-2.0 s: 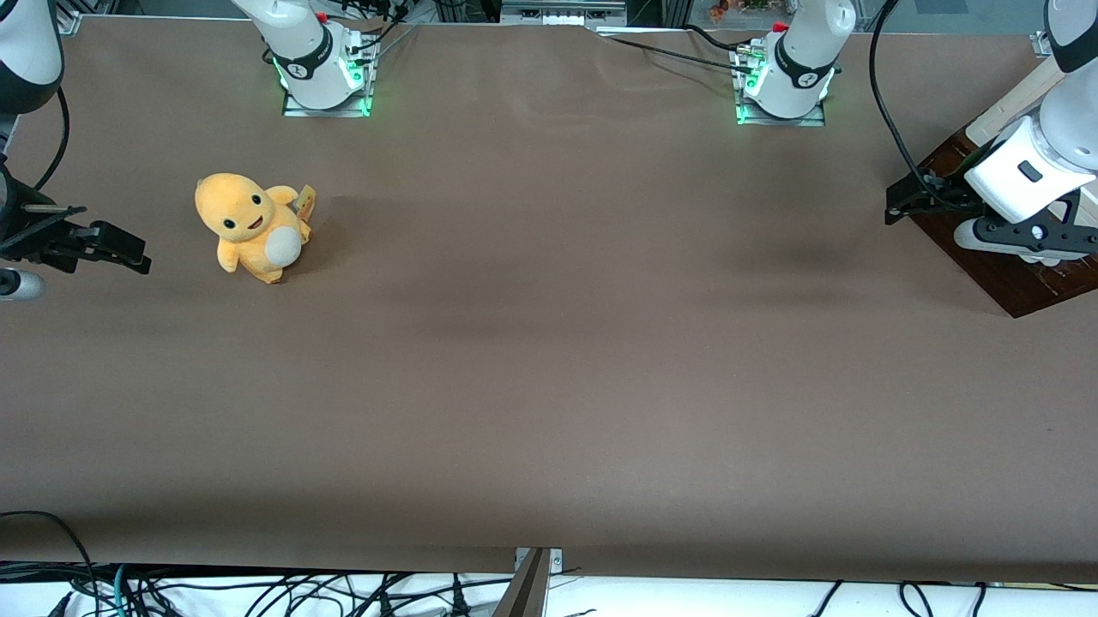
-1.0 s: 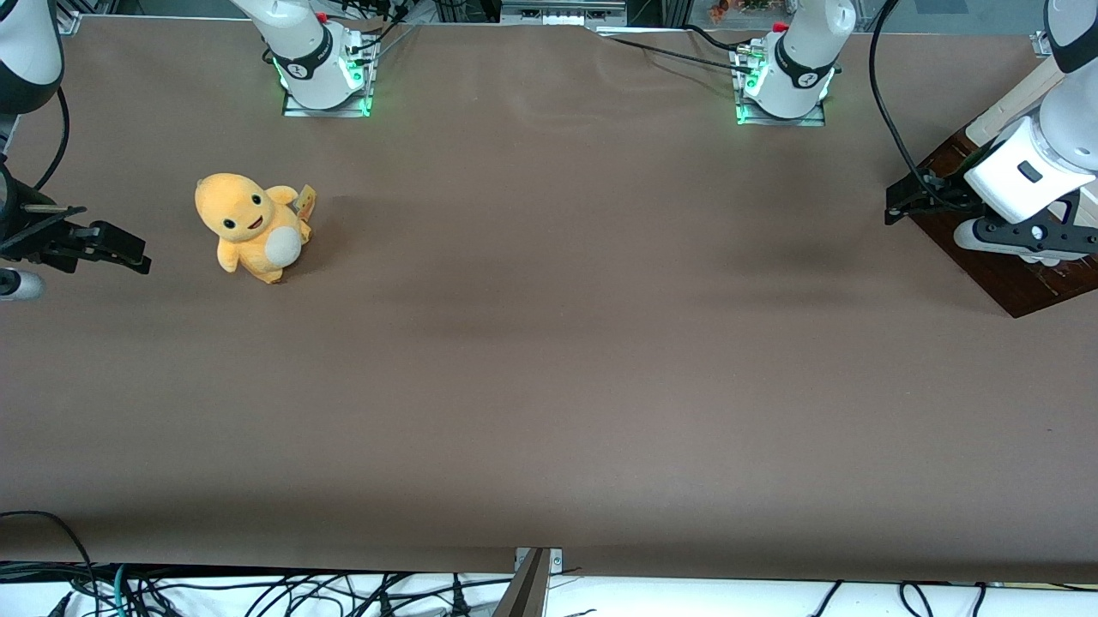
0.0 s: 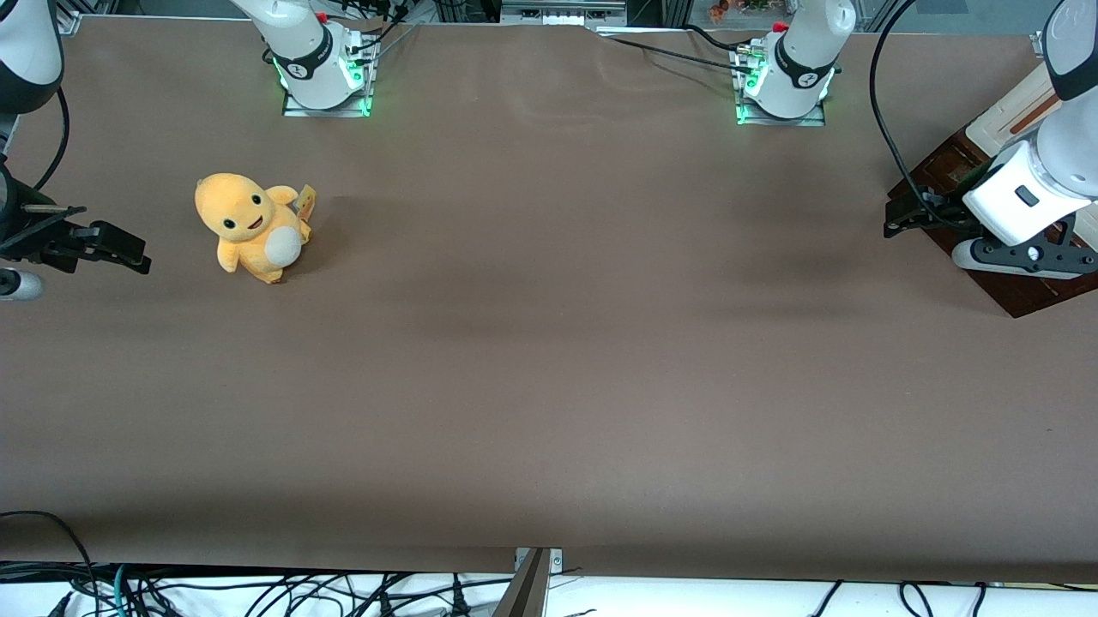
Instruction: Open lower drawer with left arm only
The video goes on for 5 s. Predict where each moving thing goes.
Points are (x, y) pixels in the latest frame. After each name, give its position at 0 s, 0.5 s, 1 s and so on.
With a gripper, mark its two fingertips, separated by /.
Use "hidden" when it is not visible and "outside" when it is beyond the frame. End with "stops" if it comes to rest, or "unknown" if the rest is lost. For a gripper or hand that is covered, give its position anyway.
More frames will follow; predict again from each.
gripper: (887, 231)/(952, 238) (894, 223)/(960, 228) (960, 209)/(1040, 205) (961, 231)/(1036, 215) (951, 245)/(1015, 224) (954, 244)/(1008, 226) (961, 242)/(1006, 224) (982, 230)/(1014, 217) stops

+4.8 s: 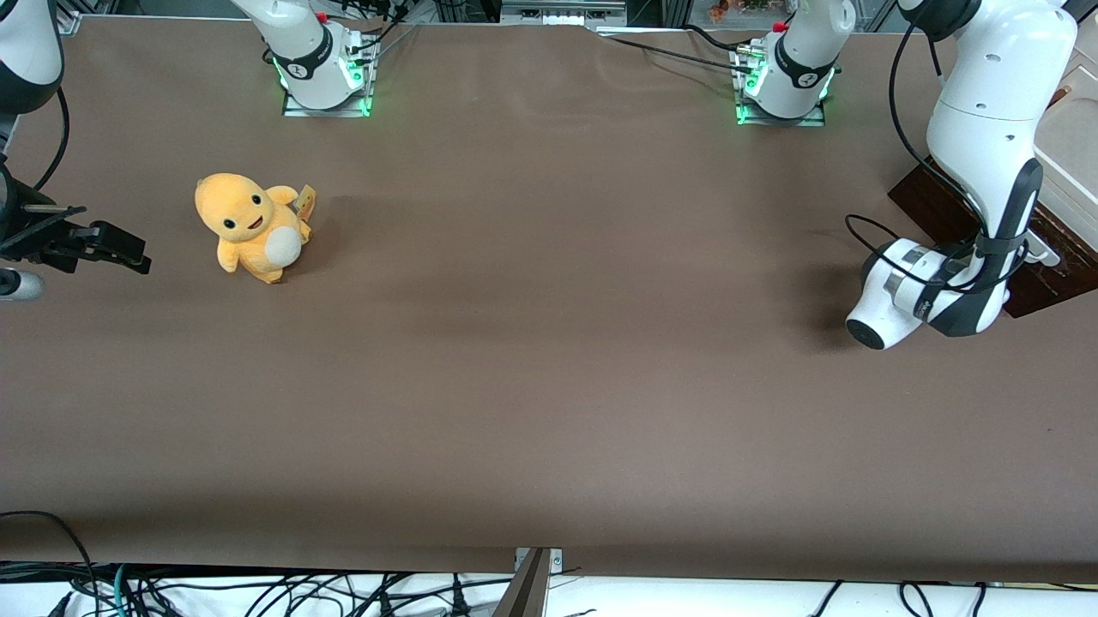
lower wooden drawer with metal handle: (1064, 187) (1064, 187) (1064, 187) (1064, 187) (1062, 189) (1059, 191) (1055, 193) (1050, 197) (1047, 200) (1043, 204) (1040, 207)
gripper: (987, 225)/(1007, 216) (993, 222)/(1002, 218) (994, 222)/(1002, 217) (994, 222)/(1002, 217) (993, 223)/(1001, 219) (990, 224)/(998, 220) (987, 227)/(995, 223) (981, 232)/(989, 228) (979, 234)/(986, 230) (975, 239)/(983, 235) (972, 241)/(979, 237)

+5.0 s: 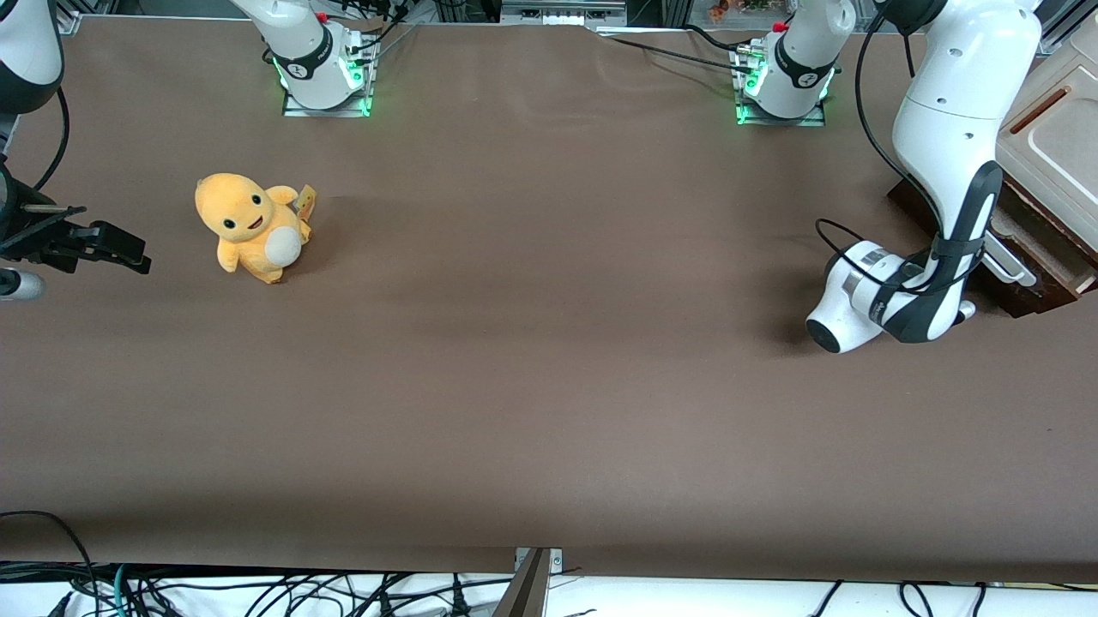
lower wooden drawer with metal handle: (1040, 207) (1035, 211) (1030, 214) (1028, 216) (1022, 220) stops
gripper: (972, 241)/(980, 237) (966, 246)/(974, 242) (960, 247)/(968, 243) (958, 248)/(966, 244) (954, 250)/(961, 246) (950, 252)/(958, 249) (939, 251)/(953, 244) (921, 257)/(958, 239) (922, 259)/(961, 241) (889, 261)/(932, 239) (860, 261)/(914, 238)

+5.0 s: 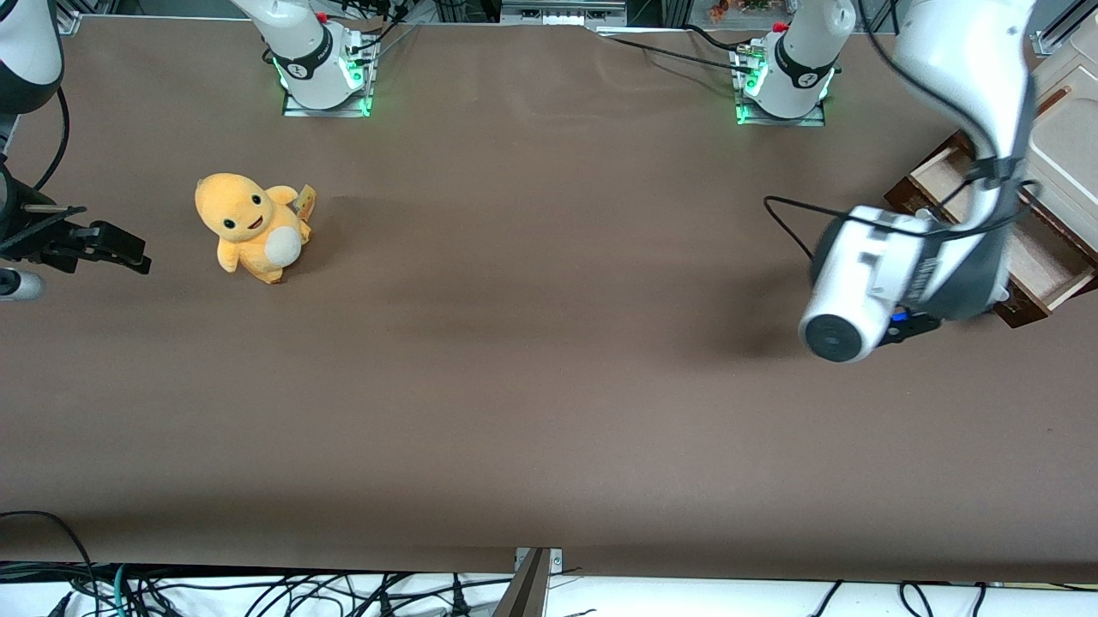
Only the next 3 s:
gripper: (860, 261)/(914, 238) (850, 254)/(915, 238) (840, 233)/(908, 221) (882, 257)/(947, 259) (883, 229)/(948, 232) stops

